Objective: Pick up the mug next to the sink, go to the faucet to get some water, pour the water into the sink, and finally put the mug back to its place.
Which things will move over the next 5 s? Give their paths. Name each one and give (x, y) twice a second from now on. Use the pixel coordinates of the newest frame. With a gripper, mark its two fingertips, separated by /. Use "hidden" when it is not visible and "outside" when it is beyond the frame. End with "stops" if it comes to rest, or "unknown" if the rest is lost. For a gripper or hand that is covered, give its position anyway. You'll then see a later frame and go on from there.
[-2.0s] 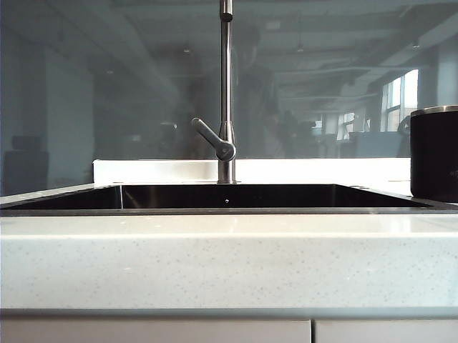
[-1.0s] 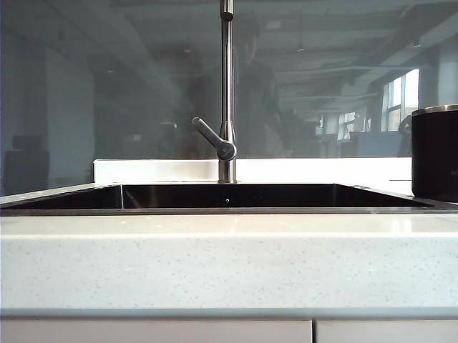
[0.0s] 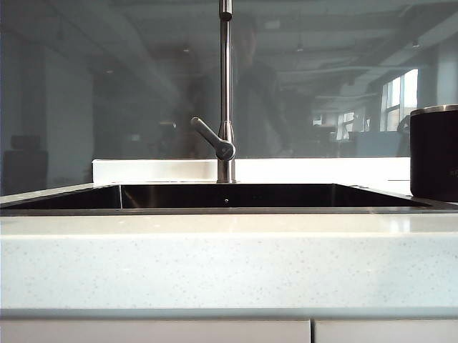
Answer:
black mug with steel rim: (449, 154) (451, 139) (365, 87) (274, 49) (231, 50) (230, 47) (230, 48) stops
robot's left gripper: outside outside outside (63, 110)/(64, 110) (141, 144)/(153, 136) (181, 136)/(194, 121) (194, 125)/(206, 109) (200, 120)/(210, 105) (203, 121)/(210, 103) (204, 113)/(210, 100) (197, 124)/(209, 114)
robot's right gripper: outside outside (410, 71)/(412, 71) (290, 63)/(292, 64) (260, 63)/(262, 64) (260, 57)/(261, 57) stops

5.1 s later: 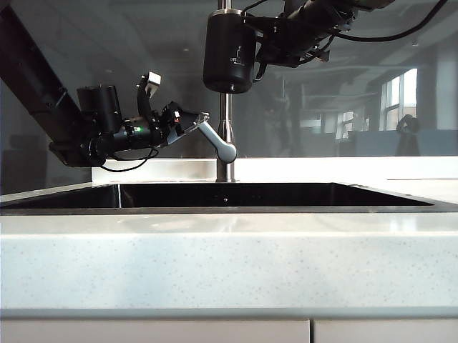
black mug with steel rim: (230, 51) (230, 52) (231, 53) (231, 55) (232, 57) (250, 65) (274, 71) (294, 76) (305, 73) (314, 70) (311, 68)
robot's left gripper: (196, 124)/(208, 115) (195, 125)/(207, 117) (193, 127)/(206, 120) (184, 127)/(202, 121) (182, 122)/(200, 115) (180, 107)/(196, 98) (180, 107)/(196, 98) (180, 107)/(196, 98) (180, 107)/(196, 98) (181, 111)/(196, 102) (181, 113)/(197, 104)
robot's right gripper: (261, 60)/(263, 60) (261, 60)/(263, 61) (261, 61)/(262, 61) (261, 62)/(263, 62) (261, 62)/(263, 63) (273, 51)/(274, 51) (290, 46)/(292, 45) (290, 44)/(290, 42) (293, 44)/(293, 42) (293, 42)/(292, 40) (294, 35)/(294, 33)

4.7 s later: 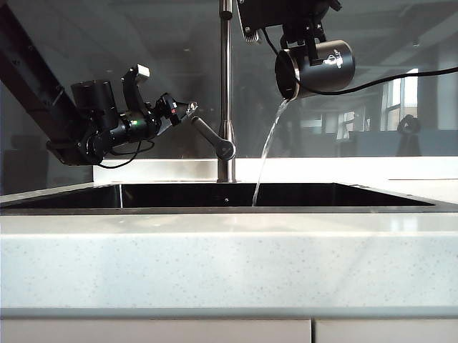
black mug with steel rim: (315, 69) (308, 67) (302, 68) (323, 76) (389, 104) (419, 132) (422, 145) (420, 149) (420, 152) stops
robot's left gripper: (181, 113)/(197, 104) (181, 114)/(197, 104) (182, 114)/(197, 105) (184, 116)/(199, 105) (185, 116)/(199, 105) (185, 116)/(199, 105) (189, 117)/(202, 106) (190, 117)/(203, 106) stops
robot's right gripper: (293, 41)/(292, 39) (295, 33)/(294, 31) (311, 42)/(312, 41) (348, 67)/(350, 67) (448, 100)/(450, 100) outside outside outside outside outside outside

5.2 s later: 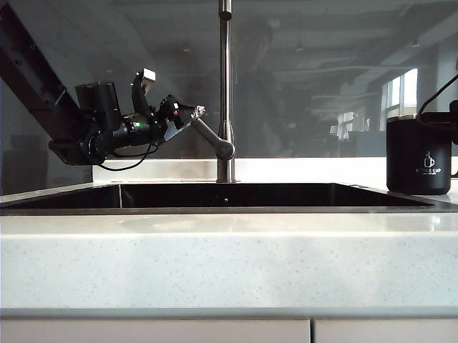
robot's left gripper: (191, 120)/(204, 109) (195, 124)/(204, 106) (211, 107)/(207, 82) (206, 52)/(199, 20) outside outside outside outside outside outside outside
robot's right gripper: outside outside outside (437, 66)/(438, 66) (436, 8)/(436, 8) outside outside outside stops

